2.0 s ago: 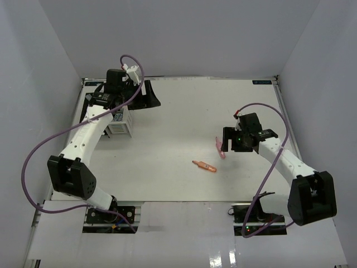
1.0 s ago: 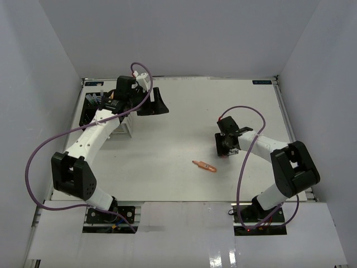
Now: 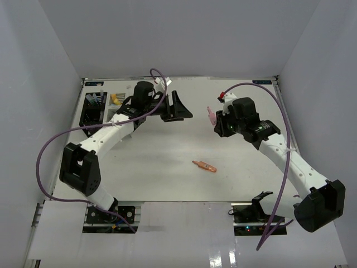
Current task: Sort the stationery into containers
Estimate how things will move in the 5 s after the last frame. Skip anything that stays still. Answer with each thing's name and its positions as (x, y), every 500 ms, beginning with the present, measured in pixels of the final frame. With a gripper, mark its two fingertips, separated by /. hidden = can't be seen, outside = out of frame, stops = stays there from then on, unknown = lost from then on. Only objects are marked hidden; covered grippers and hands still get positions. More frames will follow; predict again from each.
pink highlighter: (213, 118) (211, 120) (211, 121) (211, 121) (211, 121) (211, 118) (211, 116) (211, 113) (207, 106) (206, 108) (206, 112)
robot's left gripper: (184, 118)/(192, 115) (198, 119)/(206, 116) (206, 117)/(212, 114) (210, 114)/(212, 113) (210, 113)/(210, 113) (208, 114)/(213, 114) (201, 110)/(209, 107) (192, 128)/(199, 120) (197, 127)/(203, 118) (200, 121)/(205, 112) (199, 117)/(204, 108)
robot's right gripper: (215, 129)/(219, 128) (214, 132)/(218, 131) (214, 133)/(218, 131) (214, 133)/(218, 132) (214, 133)/(218, 132) (215, 135)/(218, 133) (217, 139)/(220, 138) (214, 124)/(217, 123) (208, 115)/(212, 113) (205, 117)/(209, 115) (208, 122)/(211, 120)

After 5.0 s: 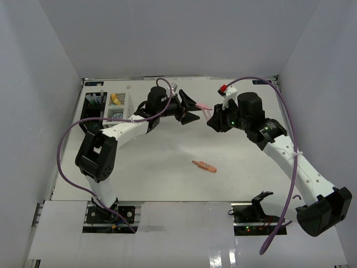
pink highlighter: (206, 112) (207, 113) (209, 117) (210, 120) (210, 121) (207, 118) (203, 116) (203, 116) (204, 117) hidden hidden
robot's left gripper: (199, 117)/(204, 108) (198, 115)/(203, 107) (199, 115)/(203, 106) (199, 114)/(203, 105) (195, 99)/(200, 97) (194, 109)/(199, 107) (198, 110)/(203, 108) (201, 111)/(202, 111) (205, 113)/(206, 113) (211, 117)/(212, 118) (213, 116)/(214, 116)
robot's right gripper: (208, 122)/(211, 120) (210, 125)/(213, 123) (211, 128)/(215, 126) (212, 128)/(215, 126) (212, 130)/(215, 127) (211, 124)/(214, 121) (208, 123)/(211, 120) (208, 123)/(211, 120) (210, 125)/(213, 122) (215, 128)/(218, 125) (217, 126)/(220, 123)

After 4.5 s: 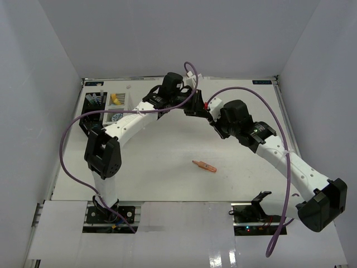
pink highlighter: hidden hidden hidden (207, 113) (207, 112) (207, 111) (206, 112) (199, 111) (172, 107) (131, 113) (105, 114)
robot's left gripper: (211, 117)/(212, 118) (213, 116)/(214, 116) (205, 114)/(210, 114) (195, 109)/(200, 109) (201, 108)/(207, 109) (203, 112)/(210, 112) (209, 113)/(209, 113) (200, 113)/(201, 113) (176, 101)/(177, 101) (129, 113)/(129, 112) (95, 115)/(95, 114)
robot's right gripper: (215, 128)/(218, 125) (217, 126)/(220, 123) (211, 117)/(214, 114) (208, 121)/(212, 118) (204, 120)/(208, 120) (204, 119)/(208, 119) (204, 120)/(208, 120) (200, 125)/(216, 125) (208, 139)/(225, 136) (208, 148)/(224, 142) (205, 156)/(220, 146)

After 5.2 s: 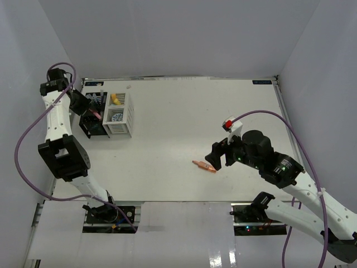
robot's left gripper: (95, 113)/(96, 112) (93, 117)/(94, 115) (89, 117)/(94, 108) (103, 108)/(114, 95) (121, 134)/(133, 124) (132, 136)/(145, 129) (137, 135)/(149, 128) (139, 133)/(151, 127) (143, 132)/(154, 126) (144, 132)/(155, 126) (146, 135)/(157, 129)
robot's right gripper: (205, 157)/(220, 146) (206, 157)/(221, 146) (206, 157)/(221, 146) (207, 159)/(223, 150) (207, 180)/(223, 172) (206, 177)/(222, 169) (205, 175)/(218, 168) (204, 174)/(212, 169) (207, 176)/(211, 174) stops

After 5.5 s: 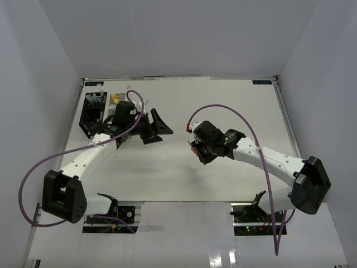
orange highlighter: (195, 151) (196, 150) (197, 149) (197, 149) (197, 148) (198, 149) (201, 149) (204, 146) (205, 144) (202, 137) (199, 135)
robot's left gripper: (162, 139)/(172, 132) (181, 145)/(192, 139) (191, 145)/(198, 141) (196, 140)/(197, 139) (195, 138)/(198, 137) (195, 136)/(201, 134) (198, 137)/(203, 133) (202, 137)/(206, 132) (198, 134)/(203, 130) (190, 130)/(196, 127) (192, 125)/(198, 123)
robot's right gripper: (201, 160)/(204, 158) (202, 160)/(206, 157) (202, 159)/(205, 156) (202, 158)/(205, 156) (202, 158)/(205, 155) (204, 160)/(207, 158) (206, 158)/(209, 156) (209, 156)/(213, 154) (209, 156)/(213, 154) (208, 152)/(212, 150) (201, 147)/(205, 145)

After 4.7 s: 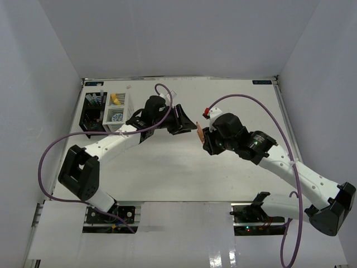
robot's left gripper: (191, 130)/(197, 127) (193, 124)/(199, 122) (195, 126)/(201, 125) (190, 129)/(197, 128) (188, 129)/(197, 128) (192, 132)/(198, 132) (195, 128)/(201, 128) (199, 125)/(204, 125) (203, 127)/(204, 127) (205, 123)/(206, 124) (203, 123)/(207, 123)

